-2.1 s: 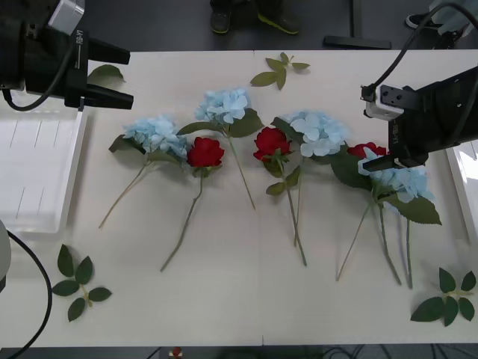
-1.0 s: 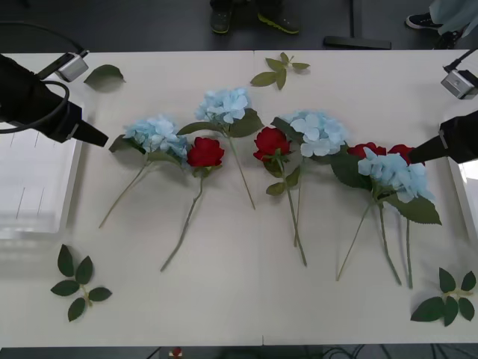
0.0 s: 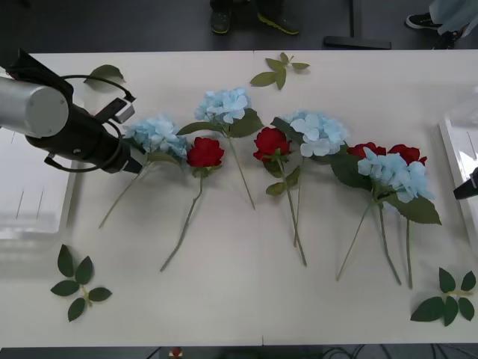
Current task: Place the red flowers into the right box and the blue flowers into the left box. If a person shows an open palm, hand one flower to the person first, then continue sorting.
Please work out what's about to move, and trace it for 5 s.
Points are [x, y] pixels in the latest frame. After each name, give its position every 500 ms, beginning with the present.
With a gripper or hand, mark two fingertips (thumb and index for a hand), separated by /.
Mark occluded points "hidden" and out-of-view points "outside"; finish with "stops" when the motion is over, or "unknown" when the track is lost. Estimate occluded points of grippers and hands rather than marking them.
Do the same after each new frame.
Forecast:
blue hydrangea flower: [147, 155] [147, 155] [147, 155] [147, 155] [147, 155] [148, 152] [124, 141] [87, 141] [46, 145] [13, 147] [13, 147]
red rose: [407, 196] [407, 196] [406, 196] [406, 196] [415, 197] [428, 197] hidden hidden hidden hidden hidden
left gripper: [142, 156]/[140, 171] [145, 165]/[152, 185] [143, 164]/[167, 181] [136, 164]/[160, 178] [142, 166]/[149, 171] [143, 163]/[147, 166] [122, 154]/[126, 157] [82, 152]/[85, 155] [36, 151]/[40, 155] [8, 149]/[12, 154] [51, 138]/[59, 149]
right gripper: [455, 194]/[471, 177] [429, 200]/[441, 188] [403, 219]/[422, 206] [393, 223]/[420, 211] [415, 215]/[420, 211] [430, 210]/[434, 206] outside outside outside outside outside

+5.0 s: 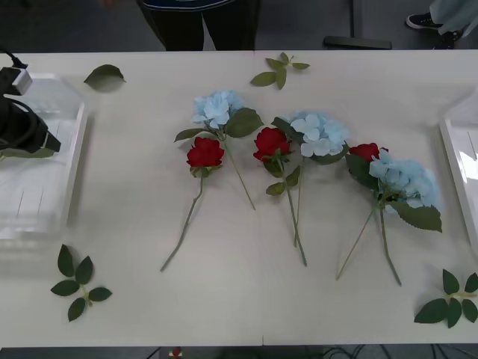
red rose: [198, 185] [198, 185] [198, 185] [198, 185] [198, 185] [198, 185] [198, 185] [197, 175] [197, 129] [216, 83] [272, 55]
blue hydrangea flower: [392, 198] [392, 198] [392, 198] [392, 198] [392, 198] [392, 198] [391, 198] [390, 198] [394, 191] [429, 159] [456, 138]
left gripper: [51, 138]/[59, 149] [155, 156]/[163, 168] [171, 173]/[186, 184] [183, 189]/[206, 199] [184, 196]/[210, 206] [185, 195]/[209, 205] [190, 196]/[204, 203] [193, 191]/[197, 193] [189, 156]/[193, 159] [214, 123]/[216, 128] [278, 94]/[279, 98]
right gripper: outside outside outside [369, 225]/[390, 217] [352, 227]/[377, 219] [348, 231]/[374, 223] [354, 231]/[370, 225] [361, 230]/[366, 227] [371, 224]/[375, 221] [418, 199]/[422, 196] [454, 182]/[459, 179]

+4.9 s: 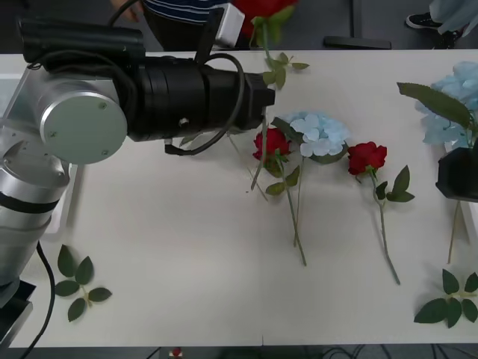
red rose: [266, 56] [299, 49] [300, 58] [300, 58] [300, 58] [300, 58] [300, 58] [300, 58] [300, 58] [299, 58] [303, 63]
blue hydrangea flower: [458, 135] [448, 153] [436, 165] [432, 176] stops
left gripper: [270, 95]/[272, 99] [307, 90]/[308, 94] [307, 99]/[308, 104] [307, 99]/[308, 104] [307, 99]/[308, 104] [307, 99]/[308, 104] [307, 99]/[308, 104] [307, 99]/[308, 104] [307, 99]/[308, 104] [307, 99]/[308, 104] [309, 101]/[313, 103]
right gripper: [457, 179]/[462, 177] [442, 192]/[447, 189] [423, 198]/[427, 196] [414, 206]/[423, 202] [403, 203]/[432, 197] [405, 184]/[427, 179] [366, 194]/[386, 181] [328, 189]/[347, 176] [292, 163]/[310, 158] [271, 145]/[287, 144] [278, 140]/[284, 142]
human hand: [142, 11]/[137, 22] [157, 14]/[149, 23] [158, 10]/[150, 20] [154, 12]/[147, 21] [150, 15]/[144, 22] [147, 15]/[140, 22] [151, 14]/[145, 22] [155, 13]/[148, 23] [156, 14]/[150, 25] [166, 15]/[161, 29] [188, 11]/[201, 33]

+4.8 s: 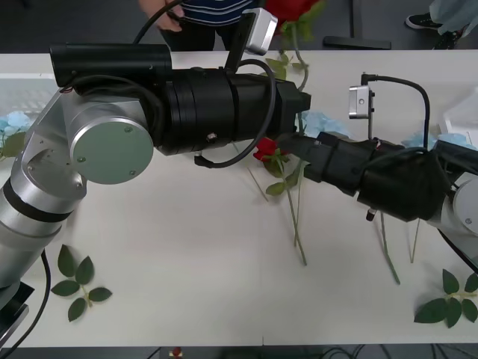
red rose: [297, 58] [311, 71] [336, 54] [364, 37] [390, 17] [356, 11] [322, 5] hidden hidden hidden hidden
left gripper: [307, 99]/[308, 104] [312, 103]/[321, 101] [318, 106]/[331, 103] [323, 108]/[339, 105] [323, 108]/[339, 105] [323, 108]/[339, 105] [323, 108]/[339, 105] [323, 108]/[339, 105] [323, 108]/[339, 105] [323, 108]/[340, 104] [294, 113]/[308, 112]
right gripper: [277, 141]/[285, 142] [279, 138]/[282, 141] [308, 125]/[311, 128] [340, 106]/[343, 108] [368, 65]/[371, 67] [341, 40]/[344, 40] [313, 15]/[316, 14] [306, 9]/[311, 7] [302, 3]/[311, 4] [296, 9]/[310, 12] [343, 42]/[363, 42]
human hand: [183, 15]/[179, 31] [196, 6]/[233, 37] [204, 26]/[236, 53] [214, 41]/[243, 66] [232, 38]/[261, 64] outside outside outside outside outside outside

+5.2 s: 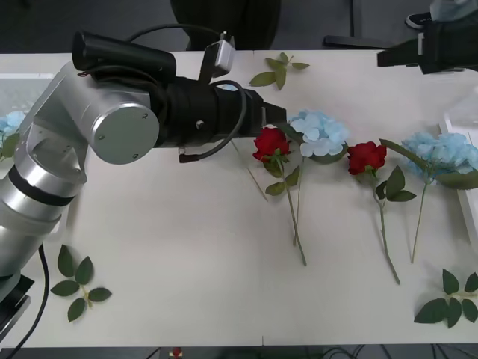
blue hydrangea flower: [432, 176] [432, 176] [432, 176] [432, 176] [432, 176] [427, 173] [425, 172] [434, 139] [457, 30] hidden hidden
left gripper: [275, 116]/[286, 117] [255, 118]/[266, 119] [258, 121]/[270, 123] stops
right gripper: [377, 60]/[400, 58] [400, 123]/[437, 133] [405, 177]/[432, 179] [397, 195]/[426, 194] [391, 208]/[423, 203] [387, 206]/[420, 204] [406, 206]/[415, 204] [424, 172]/[429, 170] [444, 61]/[448, 60] outside outside
human hand: outside [214, 2]/[250, 38] [225, 12]/[280, 53] [246, 22]/[296, 62] [249, 38]/[291, 77] [247, 43]/[292, 79] [247, 43]/[292, 76] [259, 13]/[311, 49] [258, 34]/[299, 65] [288, 15]/[323, 49] outside

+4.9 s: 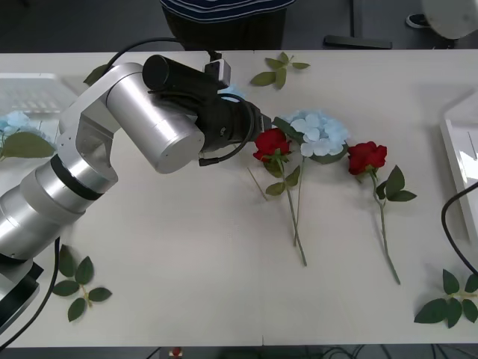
right gripper: outside outside outside outside outside [351, 48]/[379, 47] [360, 141]/[394, 137] [350, 194]/[385, 192] [347, 207]/[380, 206] [361, 201]/[377, 200] [379, 194]/[383, 193]
human hand: outside outside outside outside outside [200, 10]/[253, 55] [210, 18]/[262, 61] [218, 27]/[268, 69] [216, 39]/[264, 78] [214, 46]/[261, 82] [220, 24]/[271, 61]

